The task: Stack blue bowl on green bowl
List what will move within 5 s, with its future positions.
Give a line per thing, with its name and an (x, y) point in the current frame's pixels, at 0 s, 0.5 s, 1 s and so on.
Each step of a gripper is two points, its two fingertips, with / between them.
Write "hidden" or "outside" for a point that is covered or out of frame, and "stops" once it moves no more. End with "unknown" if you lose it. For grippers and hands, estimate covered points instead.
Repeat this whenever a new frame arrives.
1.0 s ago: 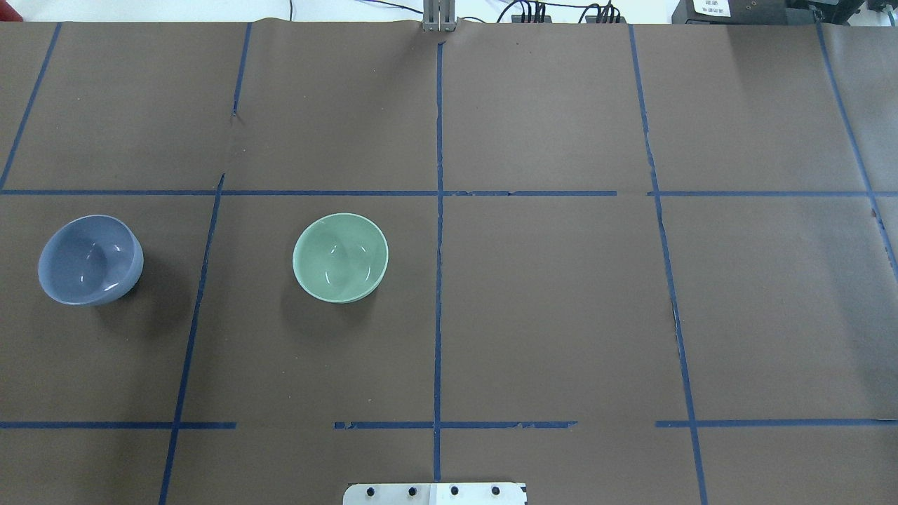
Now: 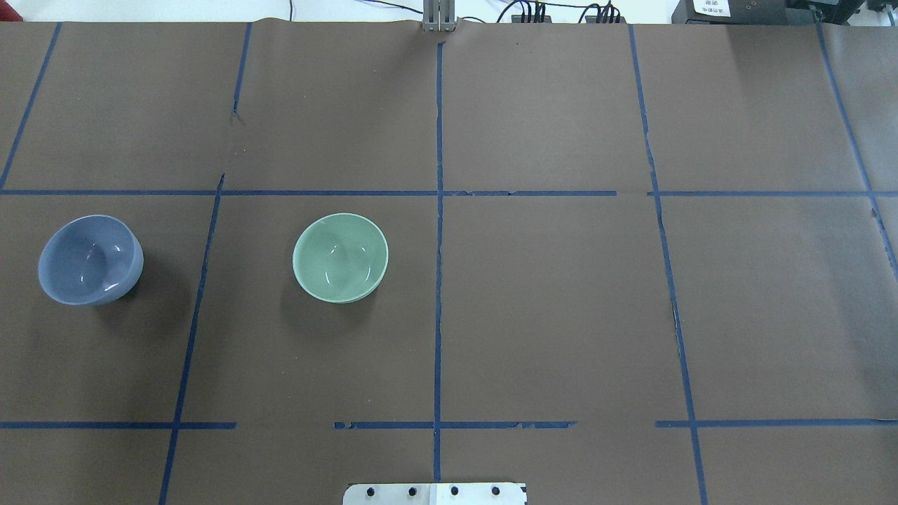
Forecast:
blue bowl: (91, 261) (91, 261) (91, 261) (91, 261) (92, 248) (111, 230) (187, 239) (263, 248) (340, 257) stops
robot gripper: outside outside outside (69, 254)/(36, 260) (55, 253)/(45, 256) (69, 237)/(59, 242) (148, 248)/(138, 254) (228, 258)/(218, 266) (307, 268)/(297, 278) (307, 262)/(281, 284) (271, 230)/(211, 256)

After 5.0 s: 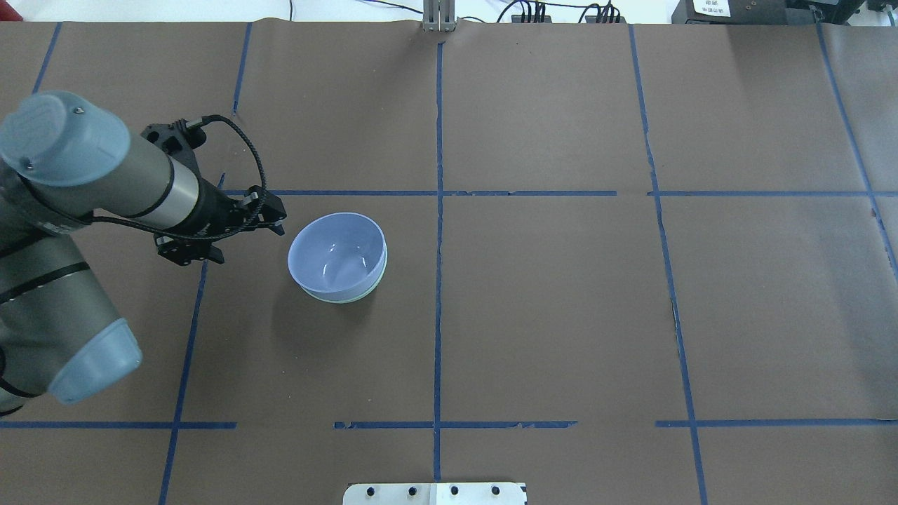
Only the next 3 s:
robot gripper: (282, 231)/(223, 260) (119, 205)/(54, 212) outside outside outside outside outside

